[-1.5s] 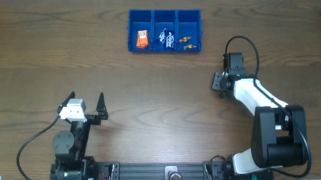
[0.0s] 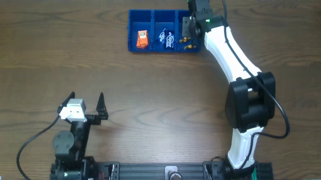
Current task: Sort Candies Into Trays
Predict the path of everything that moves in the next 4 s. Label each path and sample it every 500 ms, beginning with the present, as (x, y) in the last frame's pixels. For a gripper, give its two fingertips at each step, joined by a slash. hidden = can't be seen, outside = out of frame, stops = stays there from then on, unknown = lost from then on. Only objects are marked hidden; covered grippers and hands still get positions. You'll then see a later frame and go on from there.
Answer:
robot's right gripper: (191, 27)/(194, 27) (181, 24)/(206, 24) (243, 59)/(273, 66) (221, 90)/(248, 88) (218, 92)/(244, 90) stops

